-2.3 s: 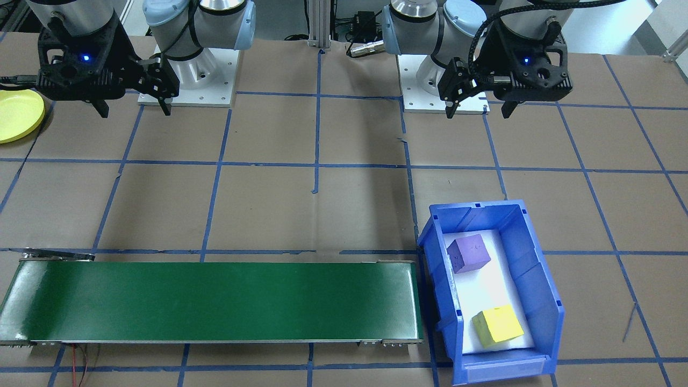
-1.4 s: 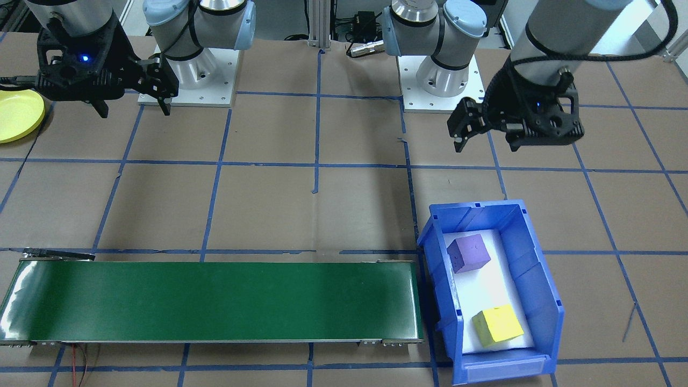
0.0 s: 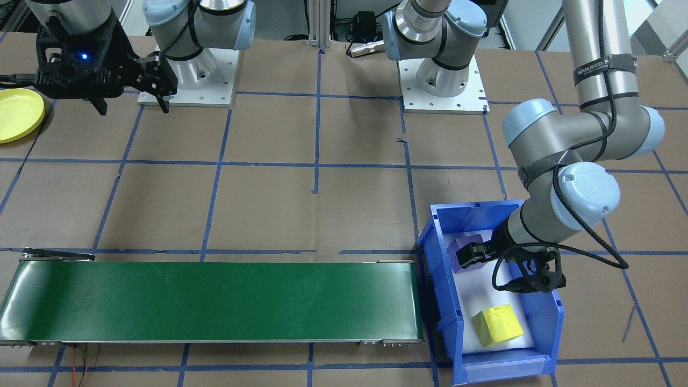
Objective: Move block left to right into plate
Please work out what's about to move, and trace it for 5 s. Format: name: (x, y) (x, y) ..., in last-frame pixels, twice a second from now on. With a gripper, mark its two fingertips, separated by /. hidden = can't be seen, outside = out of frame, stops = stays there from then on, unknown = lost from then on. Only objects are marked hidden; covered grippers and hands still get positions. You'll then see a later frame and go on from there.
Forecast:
purple block: (469, 254) (469, 254) (469, 254) (475, 254) (473, 256) (435, 272) (397, 288) (374, 293) (357, 292) (339, 292) (322, 292)
left gripper: (104, 114)/(167, 112) (105, 114)/(167, 112) (105, 114)/(168, 112) (106, 114)/(168, 112) (106, 115)/(169, 112) (105, 119)/(168, 116) (105, 123)/(168, 120) (123, 170)/(183, 165) (148, 223)/(205, 218) (172, 250)/(223, 248) (194, 273)/(239, 274)
right gripper: (459, 264)/(501, 264) (460, 262)/(495, 261) (460, 259)/(491, 258) (463, 260)/(498, 259) (459, 263)/(498, 262) (419, 279)/(457, 278) (379, 296)/(417, 295) (392, 289)/(433, 290) (427, 283)/(471, 285) (458, 302)/(501, 303) (486, 319)/(527, 318)

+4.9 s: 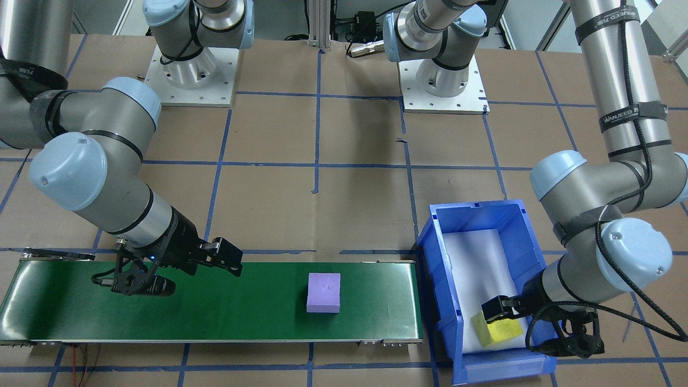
purple block: (324, 292) (307, 292) (290, 292) (273, 293) (254, 293) (236, 293) (185, 288) (124, 281) (66, 274) hidden hidden
yellow block: (498, 325) (502, 322) (506, 320) (499, 313) (461, 294) (423, 275) (405, 279) (393, 288) (380, 298) (362, 297) (345, 297)
left gripper: (193, 273)/(239, 274) (196, 274)/(241, 275) (198, 275)/(243, 276) (201, 277)/(245, 278) (203, 278)/(246, 279) (206, 279)/(247, 280) (161, 275)/(201, 273) (103, 269)/(142, 264) (47, 263)/(86, 256) outside outside
right gripper: (486, 319)/(527, 318) (488, 319)/(529, 317) (491, 318)/(531, 317) (482, 314)/(522, 312) (443, 296)/(483, 295) (404, 279)/(444, 279) (387, 280)/(426, 280) (375, 285)/(414, 286) (366, 287)/(404, 289) (405, 214)/(452, 216) (443, 141)/(501, 143)

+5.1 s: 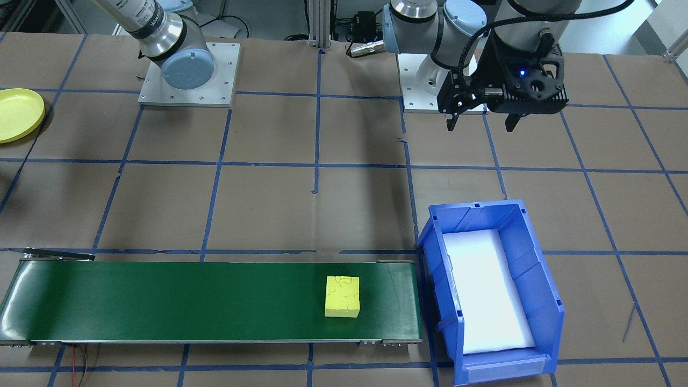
yellow block: (342, 297) (326, 297) (308, 297) (289, 297) (271, 297) (253, 297) (236, 297) (221, 298) (207, 299) (119, 279) hidden
left gripper: outside outside outside outside (121, 243)/(172, 243) (160, 259)/(208, 259) (188, 273)/(235, 273) (185, 279)/(231, 279) (182, 286)/(227, 285) (102, 266)/(141, 261) outside

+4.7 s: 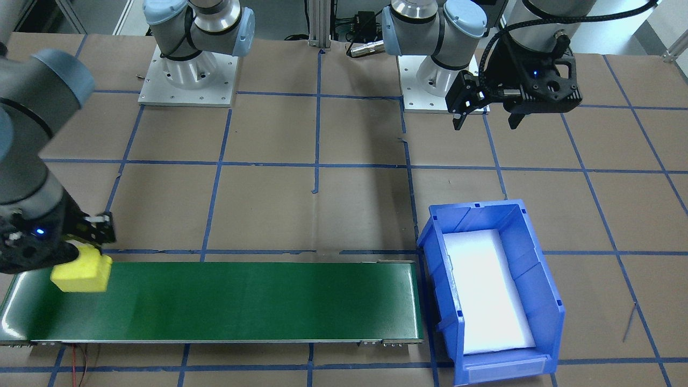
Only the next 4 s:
yellow block: (82, 270) hidden hidden hidden (18, 105) stops
left gripper: (67, 257)/(104, 249) outside outside outside outside outside outside outside (142, 148)/(203, 146)

